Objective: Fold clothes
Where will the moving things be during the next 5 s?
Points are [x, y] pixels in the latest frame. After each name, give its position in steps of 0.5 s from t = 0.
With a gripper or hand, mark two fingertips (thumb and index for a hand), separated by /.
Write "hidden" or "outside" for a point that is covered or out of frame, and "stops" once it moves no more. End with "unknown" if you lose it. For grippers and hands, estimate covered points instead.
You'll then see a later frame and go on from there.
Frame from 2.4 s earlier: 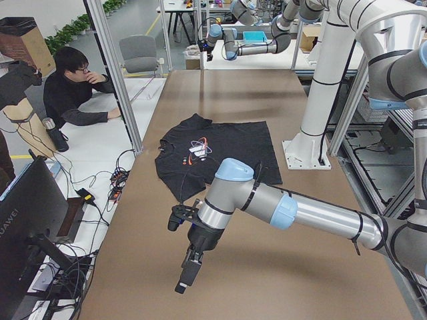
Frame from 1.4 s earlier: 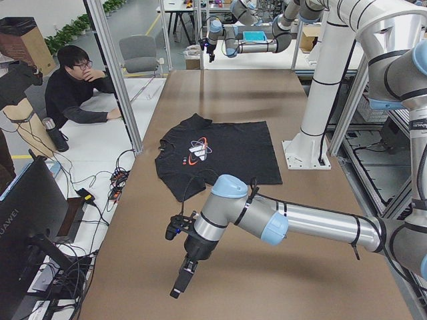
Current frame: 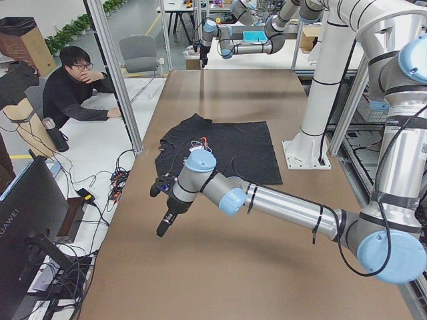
left gripper: [159, 236]/[163, 231] [148, 209]/[152, 206] [141, 190]/[144, 187] [140, 186]/[144, 183] [140, 181]/[143, 179] [140, 178]/[143, 175] stops
right gripper: [203, 67]/[204, 66] [199, 74]/[200, 73] [196, 82]/[197, 81] [195, 93]/[197, 92] [195, 104]/[196, 103] [194, 113]/[196, 111] [195, 113]/[196, 112] [195, 114]/[196, 113] [195, 114]/[197, 114] [194, 113]/[195, 112] [191, 113]/[193, 112]
hand on the right: [89, 71]/[81, 75] [89, 71]/[81, 75] [90, 71]/[81, 75] [90, 72]/[81, 76] [90, 72]/[82, 76] [91, 75]/[83, 79] [94, 83]/[88, 90] [95, 86]/[89, 94] [95, 86]/[89, 93] [96, 85]/[90, 91] [98, 84]/[92, 89]

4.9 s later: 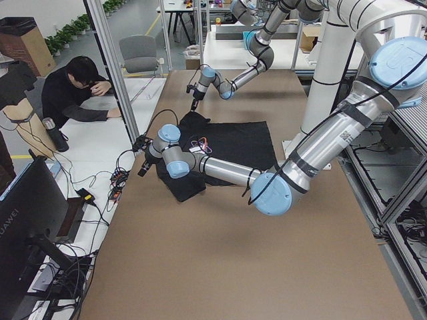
left gripper: [139, 176]/[142, 173] [140, 177]/[143, 175] [140, 179]/[143, 176] [141, 180]/[143, 177] [147, 185]/[150, 182] [153, 191]/[156, 188] [161, 197]/[164, 193] [171, 201]/[173, 197] [177, 204]/[179, 200] stops
right gripper: [191, 111]/[193, 111] [190, 117]/[192, 116] [189, 123]/[191, 121] [188, 128]/[190, 127] [185, 122]/[186, 121] [182, 114]/[183, 113] [179, 109]/[181, 108] stops
hand on the left: [119, 108]/[124, 111] [115, 103]/[121, 106] [111, 99]/[118, 102] [107, 94]/[115, 98] [108, 93]/[115, 98] [109, 93]/[116, 98] [109, 93]/[116, 99] [109, 93]/[116, 99] [109, 93]/[116, 99] [109, 93]/[116, 99] outside
hand on the right: [97, 83]/[91, 89] [100, 86]/[94, 91] [102, 89]/[97, 94] [105, 92]/[100, 96] [106, 92]/[101, 97] [106, 92]/[103, 97] stops

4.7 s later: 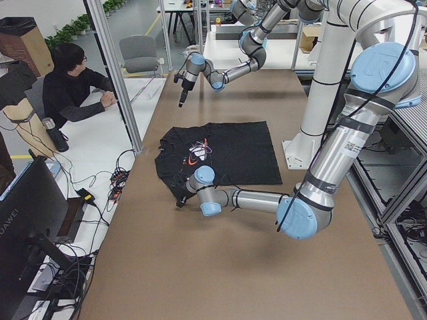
left gripper: [178, 207]/[180, 202] [178, 205]/[180, 203] [179, 203]/[180, 202] [180, 200]/[182, 199] [181, 188]/[183, 186] [181, 164]/[183, 163] [181, 156]/[183, 154] [181, 152]/[183, 149] [183, 151]/[185, 148] [187, 155]/[189, 152] [191, 159]/[193, 156]
right gripper: [179, 107]/[181, 105] [179, 107]/[181, 106] [180, 107]/[181, 106] [180, 107]/[181, 106] [180, 107]/[182, 106] [181, 107]/[182, 106] [181, 108]/[183, 106] [182, 108]/[184, 106] [185, 107]/[187, 106] [191, 105]/[193, 103] [198, 102]/[199, 101]
hand on the right: [107, 92]/[104, 97] [106, 92]/[108, 97] [106, 93]/[110, 98] stops

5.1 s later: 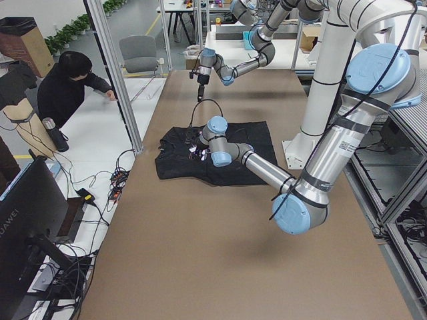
left gripper: [191, 160]/[193, 157] [206, 172]/[207, 168] [221, 173]/[223, 170] [232, 173]/[233, 170] [241, 174]/[242, 171] [245, 175]/[246, 172] [245, 176]/[246, 173] [245, 175]/[246, 172] [249, 173]/[250, 170] [254, 171]/[255, 168] [262, 173]/[263, 170]
right gripper: [199, 102]/[200, 101] [208, 98]/[209, 96] [224, 94]/[226, 93] [239, 104]/[241, 102] [254, 115]/[255, 113] [262, 121]/[263, 119] [264, 123]/[264, 121] [264, 122]/[264, 121] [261, 120]/[261, 119] [258, 117]/[258, 116] [255, 114]/[255, 114]

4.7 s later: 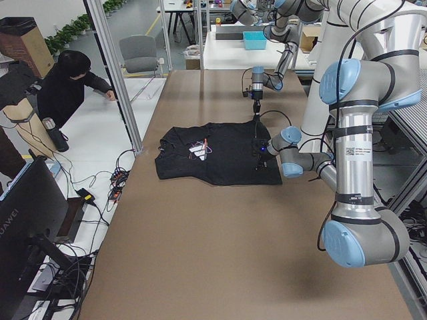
black printed T-shirt: [218, 153] [218, 153] [218, 153] [218, 153] [218, 153] [218, 153] [218, 153] [218, 152] [218, 151] [218, 149] [226, 147]
left gripper: [256, 170]/[257, 167] [268, 176]/[269, 172] [275, 180]/[275, 176] [277, 182]/[276, 179] [278, 184]/[278, 180] [280, 185]/[279, 182] [281, 185]/[280, 183] [278, 179]/[278, 178] [276, 166]/[276, 164] [274, 148]/[273, 147] [280, 140]/[281, 138]
right gripper: [256, 115]/[257, 115] [253, 113]/[254, 113] [252, 112]/[252, 112] [251, 112]/[252, 111] [251, 112]/[252, 111] [251, 112]/[252, 111] [251, 112]/[252, 111] [251, 112]/[252, 111] [254, 109]/[254, 108] [258, 104]/[258, 104] [264, 99]/[264, 98]

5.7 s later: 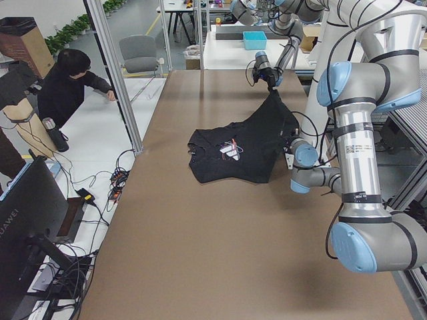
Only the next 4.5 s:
black printed T-shirt: [243, 146] [235, 148] [229, 148] [224, 149] [221, 149] [219, 150] [218, 149] [216, 149] [216, 148] [217, 152]
left gripper: [294, 133]/[295, 131] [262, 153]/[262, 151] [247, 159]/[248, 157] [234, 165]/[234, 163] [222, 170]/[223, 168] [211, 174]/[211, 172] [203, 174]/[204, 172] [196, 173]/[196, 171] [194, 172]/[194, 170] [192, 174]/[193, 171]
right gripper: [272, 91]/[274, 91] [251, 98]/[253, 97] [236, 100]/[237, 99] [222, 102]/[223, 101] [217, 103]/[218, 102] [213, 104]/[214, 103] [209, 105]/[210, 104] [205, 106]/[206, 105] [202, 106]/[203, 106] [202, 108]/[201, 106]

